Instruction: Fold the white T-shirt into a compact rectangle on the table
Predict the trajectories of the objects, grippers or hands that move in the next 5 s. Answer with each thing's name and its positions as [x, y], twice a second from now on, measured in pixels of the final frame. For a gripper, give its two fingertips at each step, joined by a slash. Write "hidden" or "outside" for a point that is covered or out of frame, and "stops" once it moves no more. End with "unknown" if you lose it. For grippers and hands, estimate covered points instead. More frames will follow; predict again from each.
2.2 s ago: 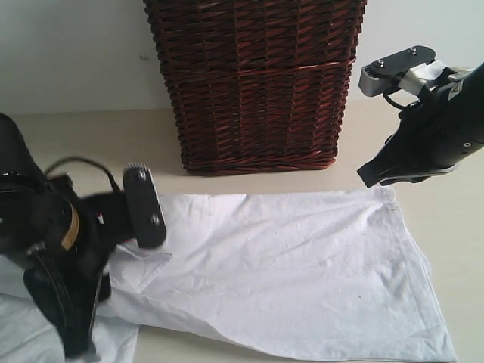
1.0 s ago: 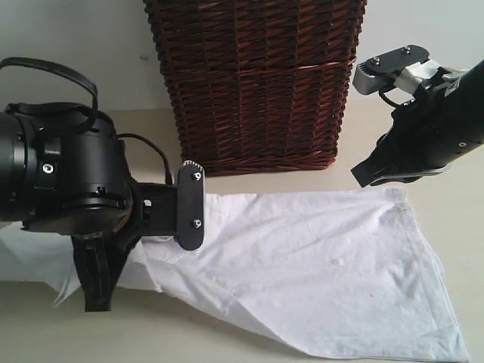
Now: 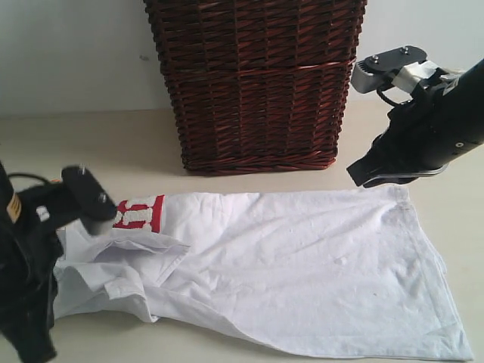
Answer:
robot's left gripper: [46, 319]/[47, 320] [88, 275]/[88, 276] [103, 199]/[103, 200] [131, 243]/[139, 267] [129, 228]/[130, 233] [126, 182]/[134, 203] [86, 250]/[94, 273] [68, 249]/[82, 287] [76, 271]/[79, 285] [99, 265]/[103, 284] [98, 269]/[100, 296]

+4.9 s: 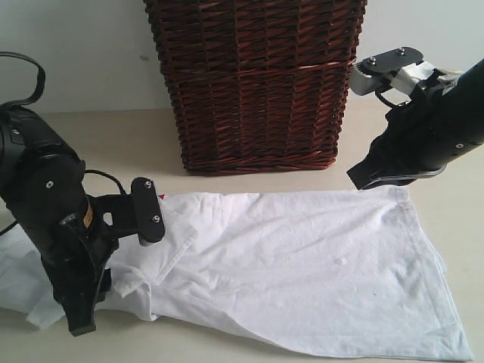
robot's left gripper: [97, 268]/[99, 303] [107, 246]/[107, 250] [157, 202]/[154, 232] [127, 179]/[133, 208] [117, 226]/[136, 261] [102, 226]/[105, 232] [92, 178]/[110, 211] outside/[24, 250] [10, 241]/[41, 232] [7, 238]/[36, 229] [12, 256]/[17, 255]
robot's right gripper: [358, 182]/[358, 182] [358, 182]/[358, 182] [358, 182]/[358, 182] [358, 182]/[358, 182] [358, 186]/[358, 186] [354, 186]/[355, 186] [354, 186]/[354, 186] [342, 188]/[357, 181] [337, 190]/[361, 179] stops

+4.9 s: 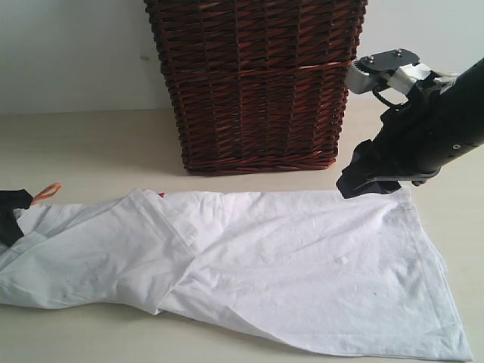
white T-shirt: [247, 268] [212, 269] [255, 259] [289, 273] [295, 278] stops
robot's left gripper: [10, 252]/[28, 248] outside [167, 115]/[172, 114] [355, 210]/[408, 232] [312, 184]/[314, 185] [193, 134]/[193, 134] outside outside outside outside outside
robot's right gripper: [337, 192]/[361, 180] [331, 192]/[355, 183] [343, 123]/[354, 121] [435, 77]/[435, 77] [432, 95]/[432, 95] outside outside outside stops

